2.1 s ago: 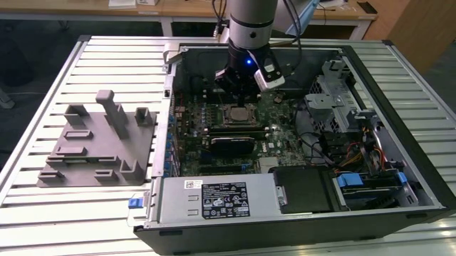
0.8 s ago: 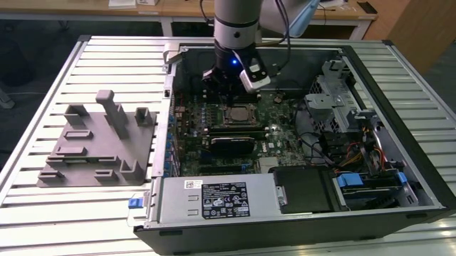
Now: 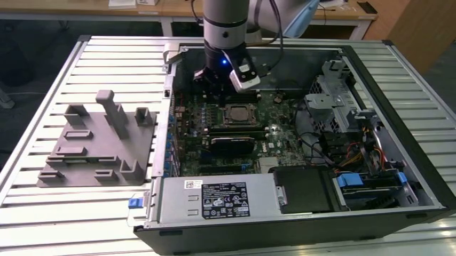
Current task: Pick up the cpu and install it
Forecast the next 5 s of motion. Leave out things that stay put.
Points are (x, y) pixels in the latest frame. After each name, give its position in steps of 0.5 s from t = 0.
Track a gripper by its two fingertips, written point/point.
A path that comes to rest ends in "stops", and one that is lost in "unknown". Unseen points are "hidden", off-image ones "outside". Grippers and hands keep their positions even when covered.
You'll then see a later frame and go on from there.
gripper: (223, 107)/(222, 107) (219, 107)/(219, 107) (217, 106)/(217, 106) (217, 105)/(217, 105) (216, 104)/(216, 104) (216, 102)/(216, 102) (215, 100)/(215, 100) (213, 99)/(213, 99) (213, 96)/(213, 96) stops

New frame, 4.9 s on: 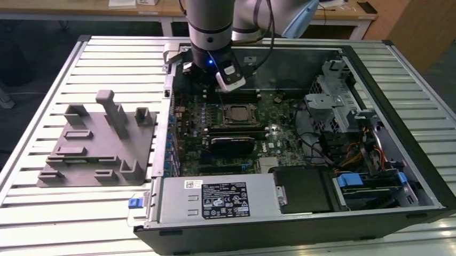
metal CPU socket lever: (219, 98) (221, 97) (226, 97) (236, 99) stops
gripper: (213, 94)/(213, 94) (215, 94)/(215, 94) (221, 94)/(220, 94) (226, 94)/(226, 94) (233, 94)/(233, 94) (236, 94)/(235, 94) (236, 94)/(235, 94) (236, 95)/(236, 95) (237, 97)/(237, 97) (238, 99)/(237, 99) (238, 100)/(238, 100)

